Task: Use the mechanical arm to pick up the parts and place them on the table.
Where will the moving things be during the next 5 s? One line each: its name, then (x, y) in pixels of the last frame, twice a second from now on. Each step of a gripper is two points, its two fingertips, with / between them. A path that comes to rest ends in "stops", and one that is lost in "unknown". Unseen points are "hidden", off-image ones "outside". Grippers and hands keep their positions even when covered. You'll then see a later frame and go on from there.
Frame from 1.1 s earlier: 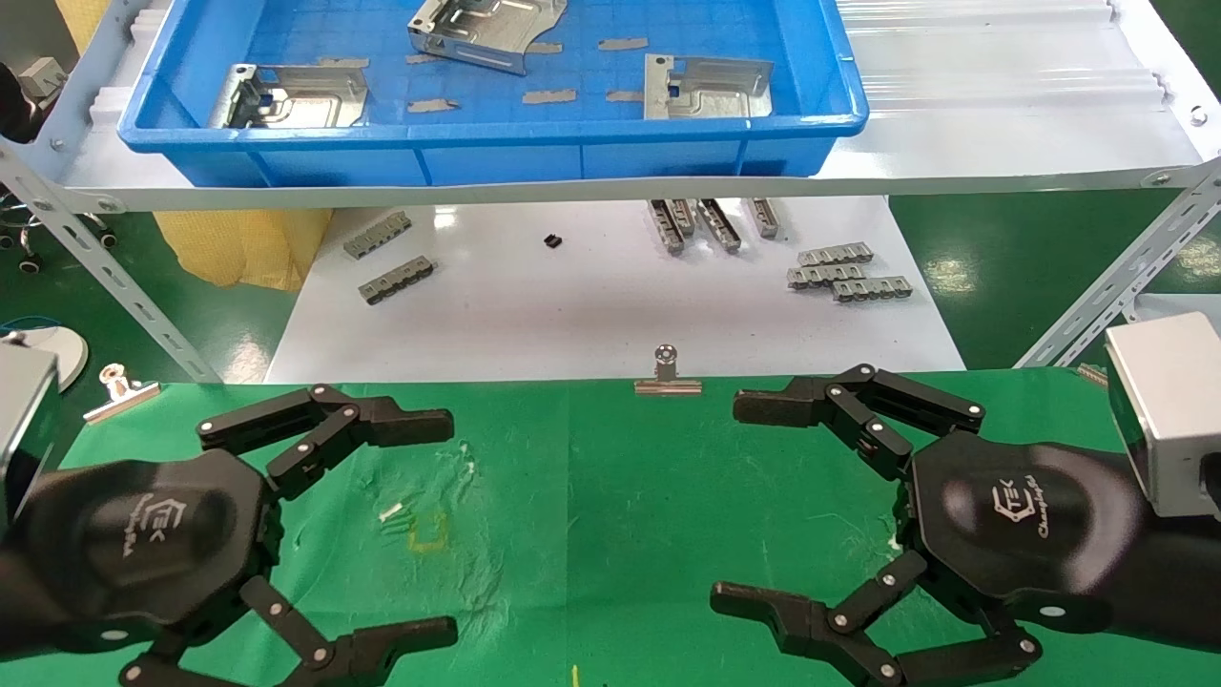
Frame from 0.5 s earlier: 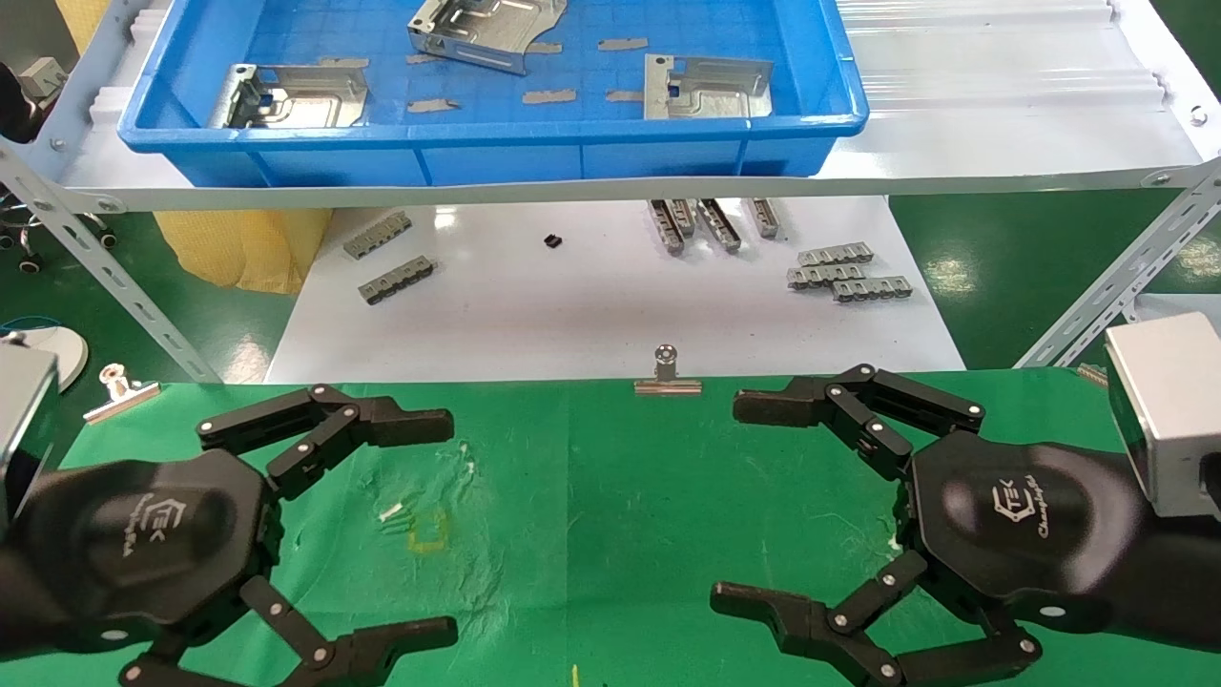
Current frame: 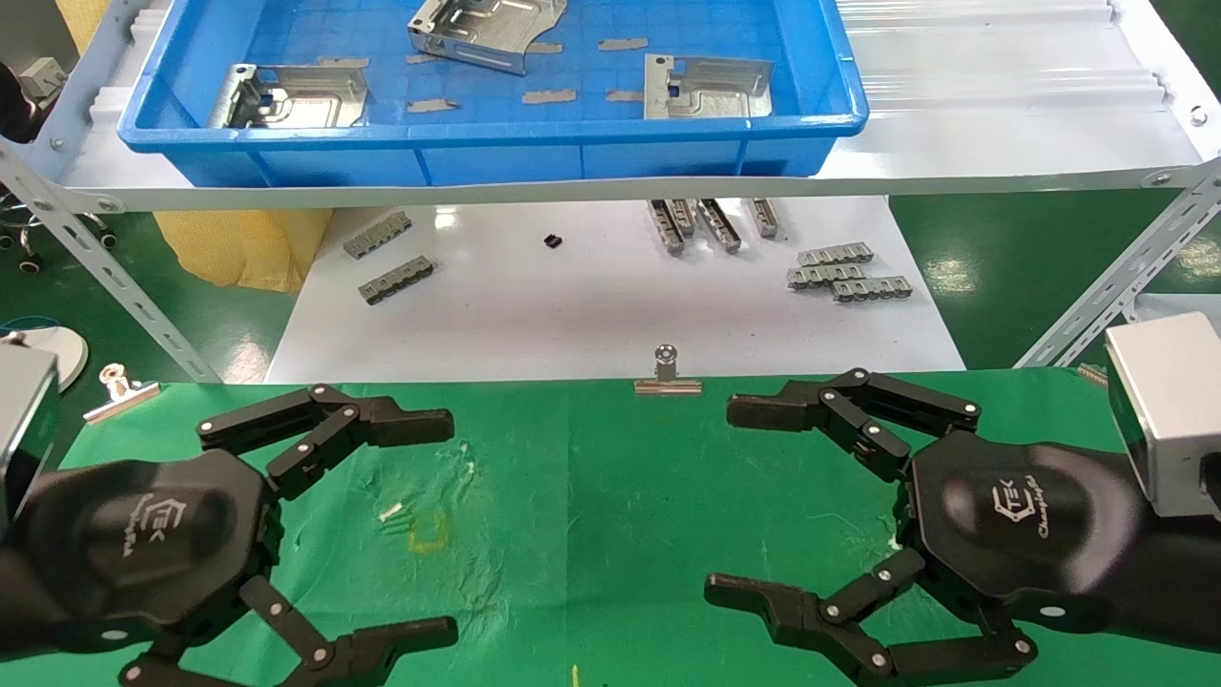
metal plate with curved cutout: (488, 23) (488, 23) (488, 23) (488, 23) (488, 23) (488, 23) (490, 24) (491, 24) (509, 25) (551, 26) (497, 18)
robot's left gripper: (476, 613)/(470, 442) (476, 613)/(470, 442) (476, 613)/(470, 443) (480, 442)/(457, 308) (497, 17)/outside (512, 10)/outside (503, 14)/outside outside outside outside outside
robot's right gripper: (821, 557)/(818, 412) (805, 533)/(805, 427) (791, 495)/(791, 455) (789, 479)/(789, 470) (789, 478)/(789, 471) (789, 480)/(789, 468) (792, 501)/(793, 450) (807, 536)/(806, 425) (822, 558)/(819, 412) stops

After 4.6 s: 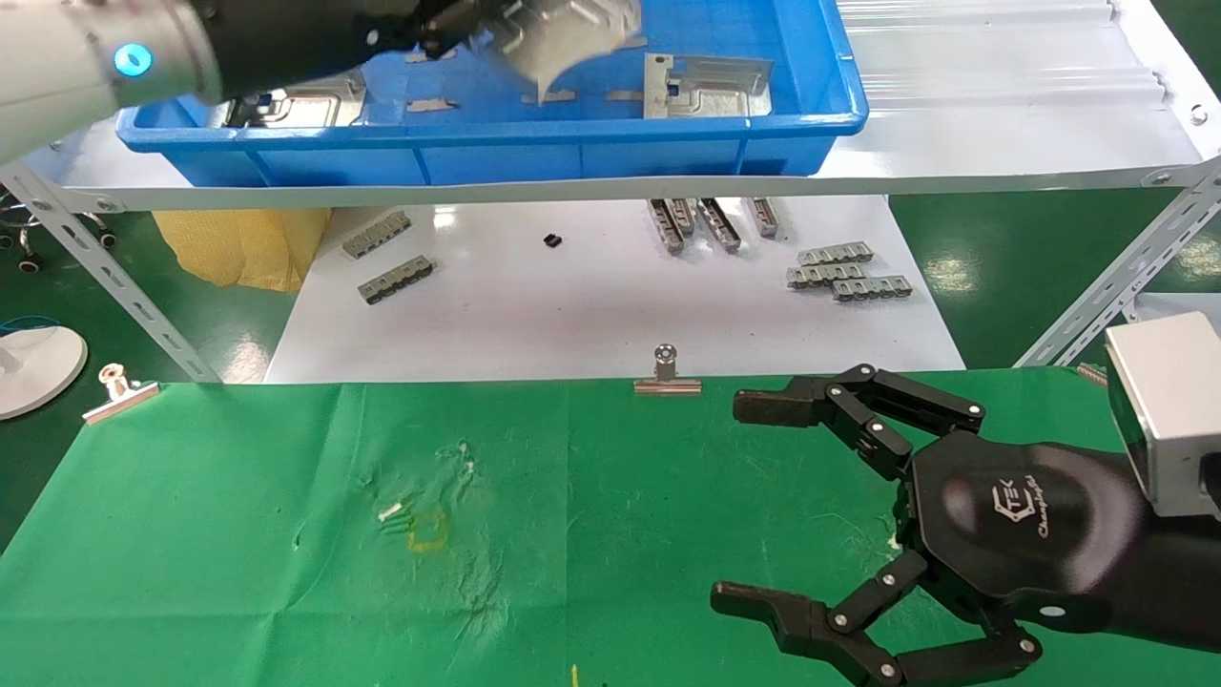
metal plate with curved cutout: (559, 27) (482, 15) (404, 4) (438, 232) (431, 456) (430, 546) (434, 531) (437, 519) stops
robot's left gripper: outside outside outside (464, 177)/(461, 164) (462, 412)/(463, 401) (462, 486)/(464, 477) (449, 484)/(450, 471) (444, 446)/(436, 411) (442, 441)/(419, 377) (447, 440)/(419, 358) (453, 440)/(425, 347)

